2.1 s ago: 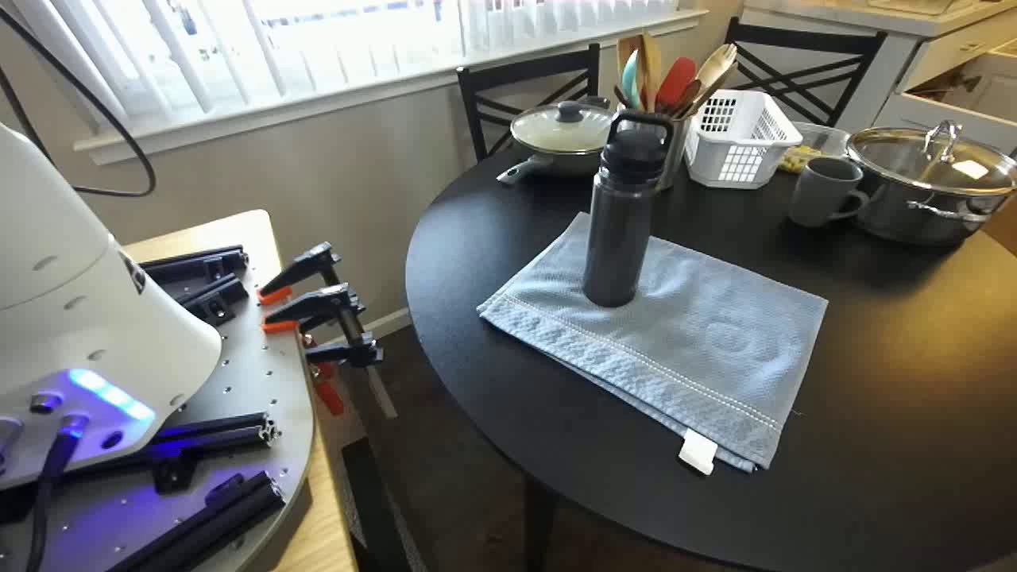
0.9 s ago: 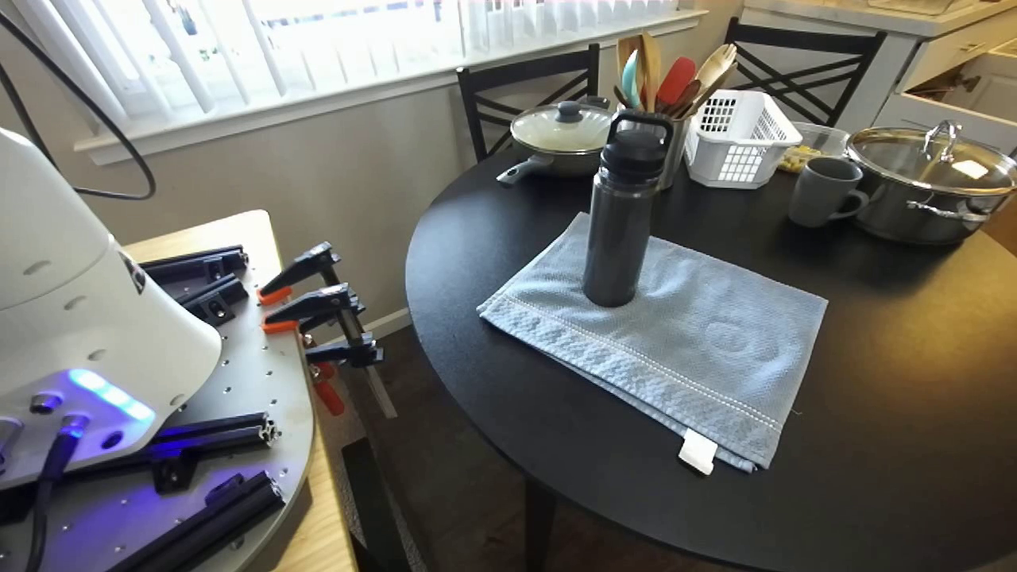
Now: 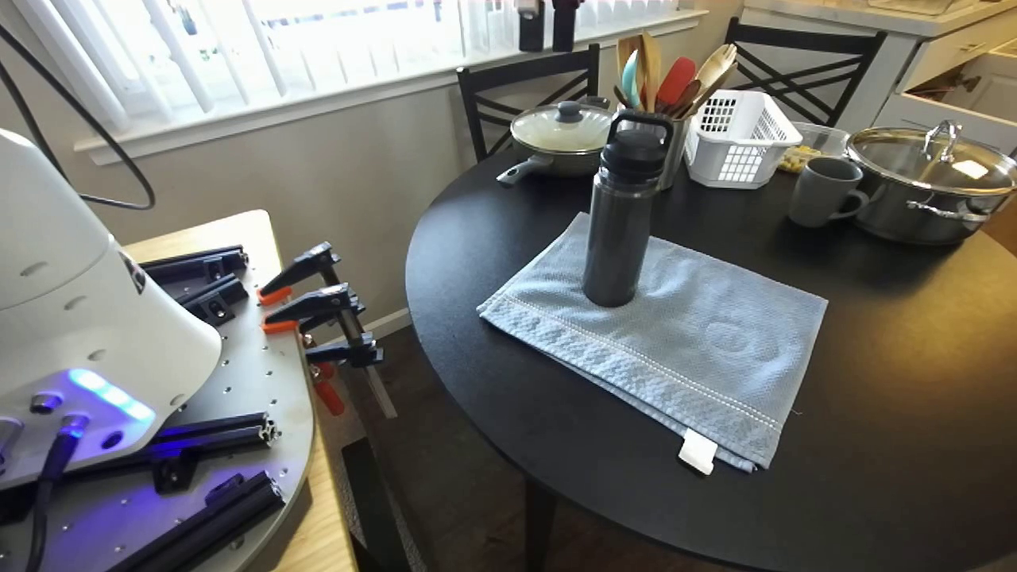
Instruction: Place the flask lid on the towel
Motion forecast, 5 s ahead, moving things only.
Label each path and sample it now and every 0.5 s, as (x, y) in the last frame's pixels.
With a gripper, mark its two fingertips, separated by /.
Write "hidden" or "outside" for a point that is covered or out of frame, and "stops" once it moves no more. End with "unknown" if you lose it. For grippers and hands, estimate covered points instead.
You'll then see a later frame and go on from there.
gripper: (535, 51)/(565, 53) (581, 29)/(604, 33) (613, 59)/(632, 50) (624, 130)/(645, 106) (616, 142)/(644, 114) (626, 144)/(651, 113) (637, 126)/(652, 91) (632, 127)/(643, 93) (631, 137)/(640, 106) (631, 148)/(639, 117) (638, 144)/(642, 126)

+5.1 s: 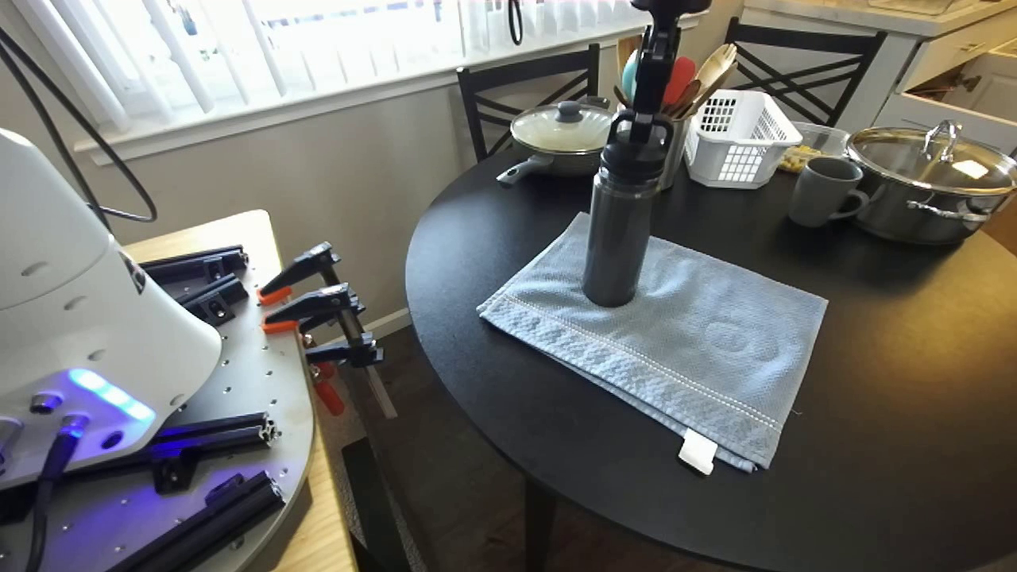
black flask lid with handle: (637, 148) (639, 148) (654, 130) (696, 113) (689, 218) (677, 297) (705, 312) (728, 296) (721, 293) (700, 314) (685, 328)
gripper: (639, 142)/(643, 126) (644, 134)/(646, 126) (661, 102)/(662, 94) (704, 83)/(707, 76) (695, 195)/(703, 189) (679, 276)/(691, 271) (711, 289)/(725, 285) (720, 279)/(735, 275) (735, 261)/(750, 256) (689, 305)/(706, 302) (691, 307)/(709, 303)

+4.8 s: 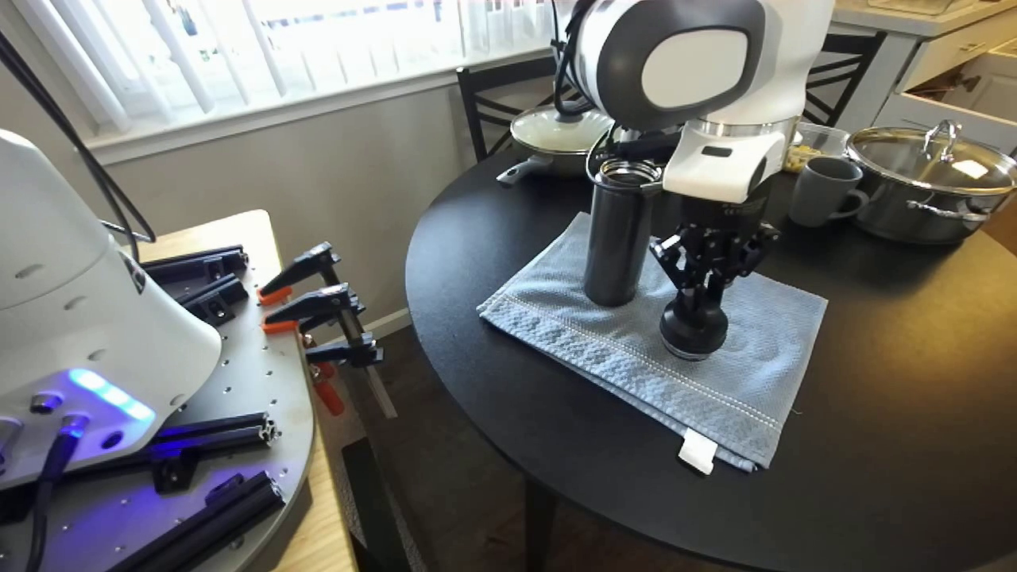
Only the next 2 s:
black flask lid with handle: (694, 326) (673, 331) stops
gripper: (692, 308)/(709, 305) (682, 304)/(714, 299) (670, 297)/(734, 285) (691, 258)/(758, 234) (692, 228)/(755, 202)

